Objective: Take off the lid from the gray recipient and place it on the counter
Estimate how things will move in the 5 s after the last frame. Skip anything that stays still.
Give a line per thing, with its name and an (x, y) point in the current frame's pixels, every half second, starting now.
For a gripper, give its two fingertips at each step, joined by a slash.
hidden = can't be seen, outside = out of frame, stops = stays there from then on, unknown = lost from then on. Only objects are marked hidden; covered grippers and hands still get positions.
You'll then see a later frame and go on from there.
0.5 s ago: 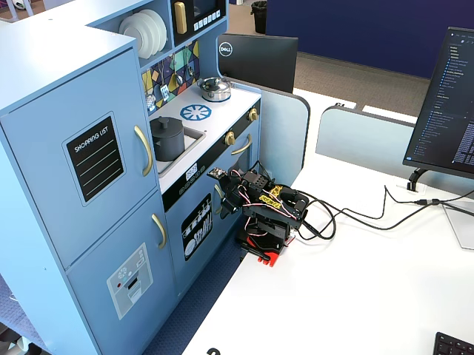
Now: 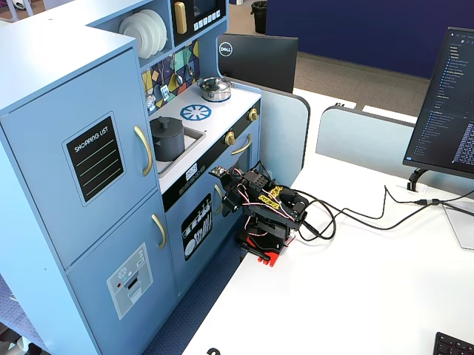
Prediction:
gray pot lid: (166, 126) (166, 126) (166, 126) (166, 126) (166, 126) (166, 126) (166, 126) (164, 115) (184, 98) (210, 112) (207, 121)
black robot gripper: (223, 217)/(225, 214) (203, 173)/(207, 170) (182, 130)/(188, 125) (168, 131)/(179, 121) (160, 129)/(171, 119) (157, 129)/(167, 120) (155, 128)/(159, 123) (157, 113)/(161, 109) (180, 95)/(185, 93) (204, 109)/(210, 107) (202, 119)/(208, 117)

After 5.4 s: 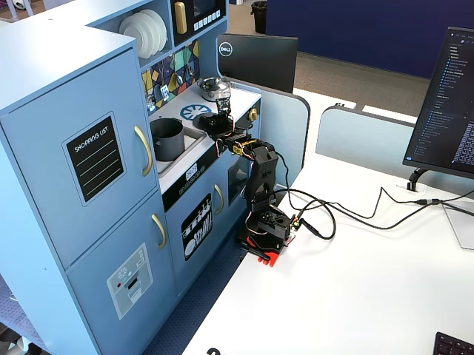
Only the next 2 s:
black robot gripper: (200, 119)/(211, 116) (199, 109)/(217, 106) (206, 159)/(217, 155) (204, 198)/(209, 195) (217, 216)/(220, 213)

